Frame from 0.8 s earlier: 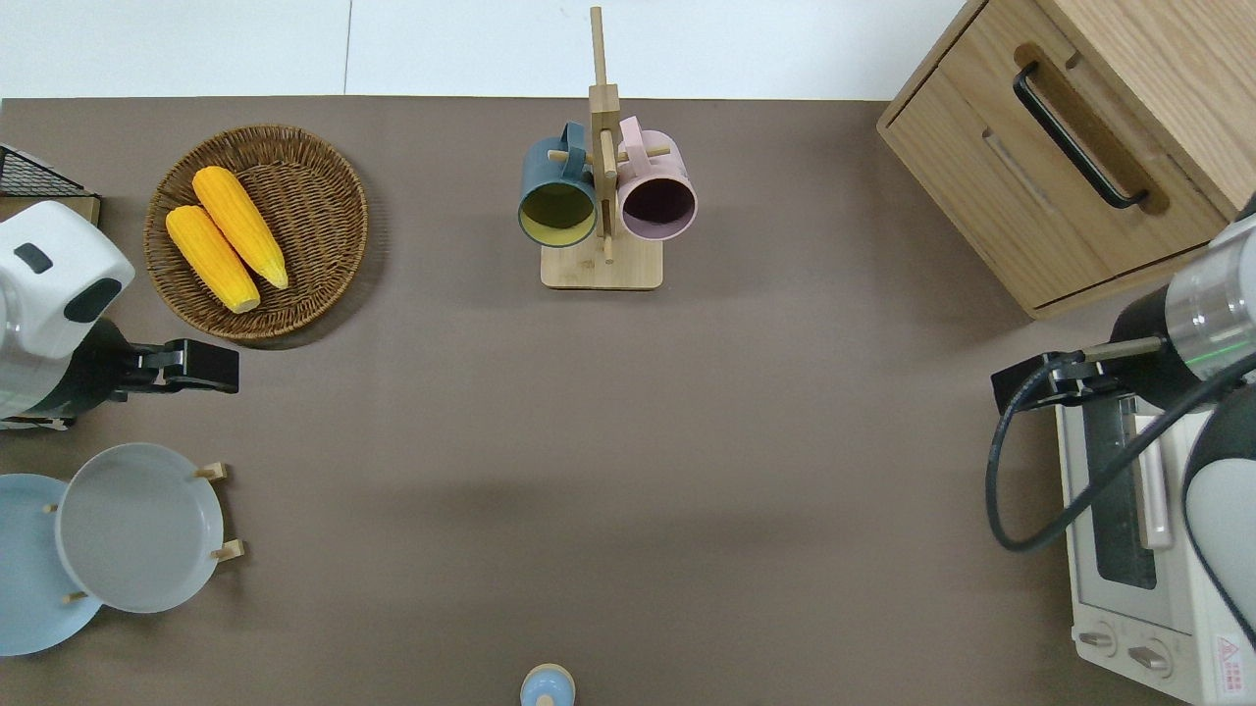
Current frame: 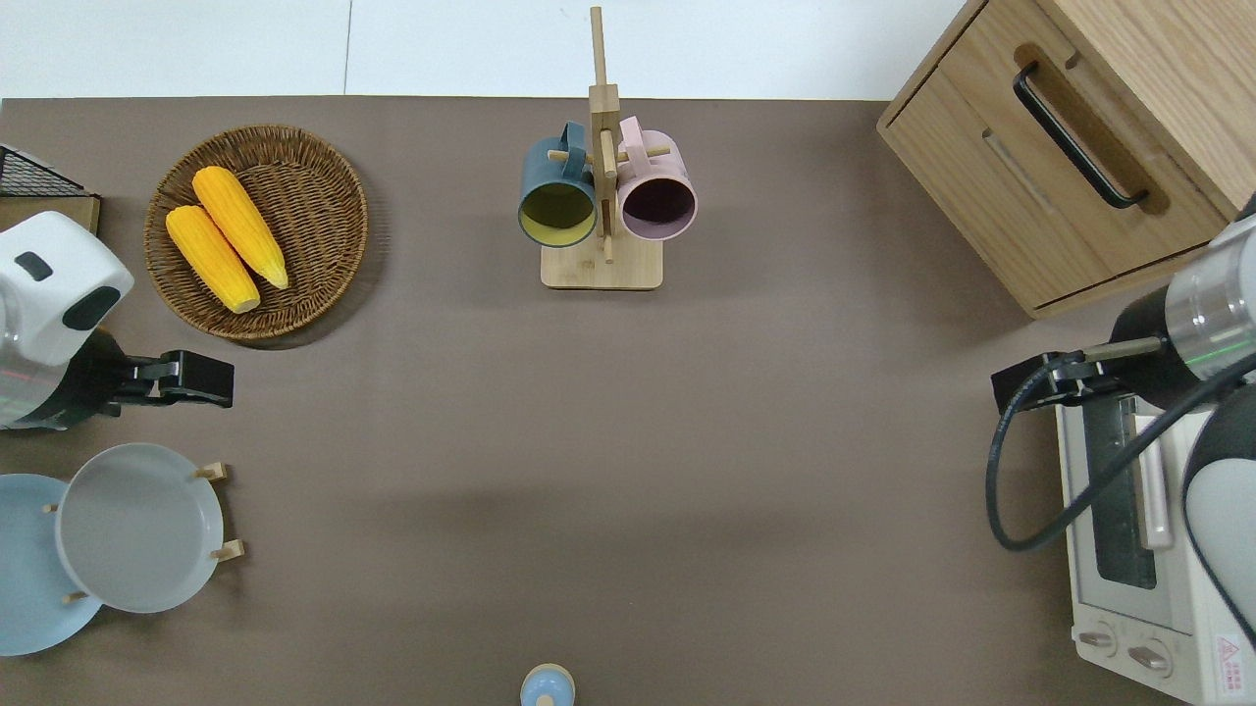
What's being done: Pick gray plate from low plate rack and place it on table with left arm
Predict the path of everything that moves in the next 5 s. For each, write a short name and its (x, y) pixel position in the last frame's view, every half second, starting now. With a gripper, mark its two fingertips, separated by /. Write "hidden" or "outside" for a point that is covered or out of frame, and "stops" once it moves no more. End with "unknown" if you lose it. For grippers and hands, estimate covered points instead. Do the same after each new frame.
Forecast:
gray plate: (139, 528) (139, 528) (139, 528) (139, 528) (139, 528) (138, 527) (135, 525) (132, 524) (84, 531) (27, 544) (31, 542)
robot's left gripper: (226, 397)/(122, 407) (147, 426)/(26, 431) (91, 451)/outside (67, 475)/outside (97, 525)/outside (112, 536)/(37, 550) (95, 538)/(80, 541) (91, 536)/(79, 539) (37, 543)/(24, 546) outside outside

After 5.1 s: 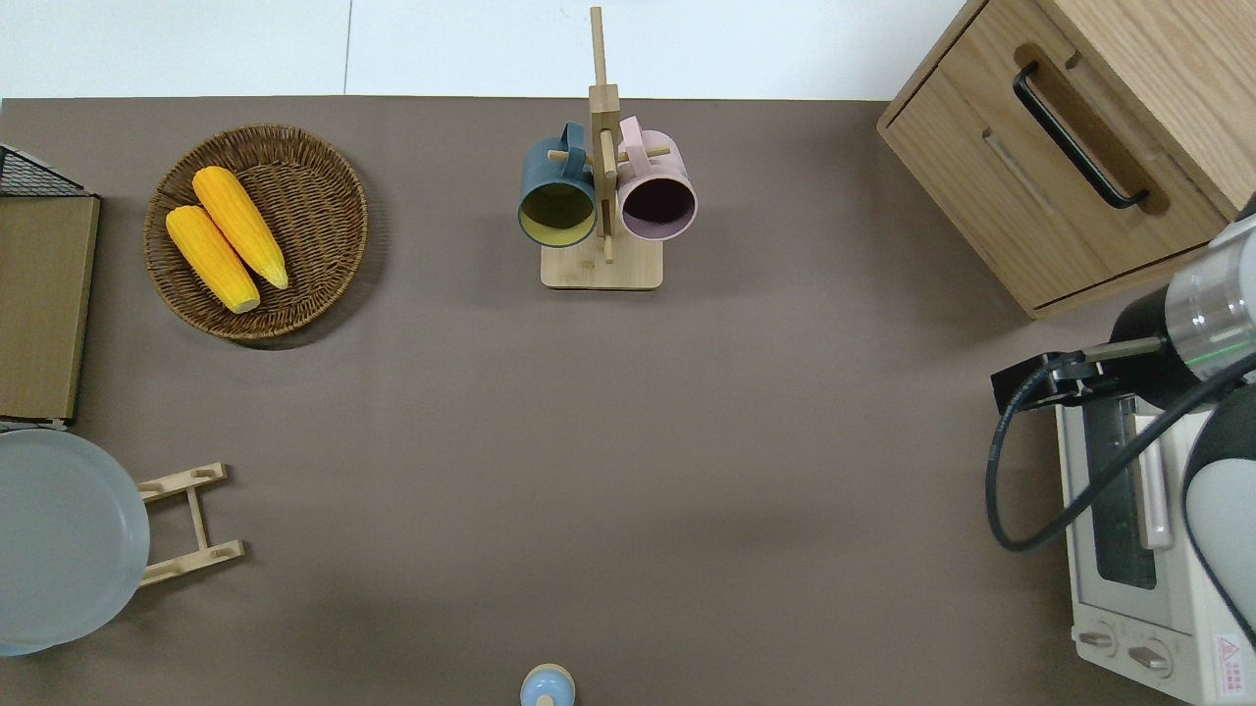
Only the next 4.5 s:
gray plate: (33, 541) (172, 513) (284, 487) (356, 464) (383, 459) (390, 463) stops
robot's left gripper: outside (126, 512)/(115, 515) (259, 490)/(249, 493) (320, 464)/(311, 466) (346, 458)/(337, 460) (355, 462)/(346, 464) (369, 455)/(311, 470) (328, 446)/(251, 459) (203, 382)/(99, 389) (172, 370)/(62, 379)

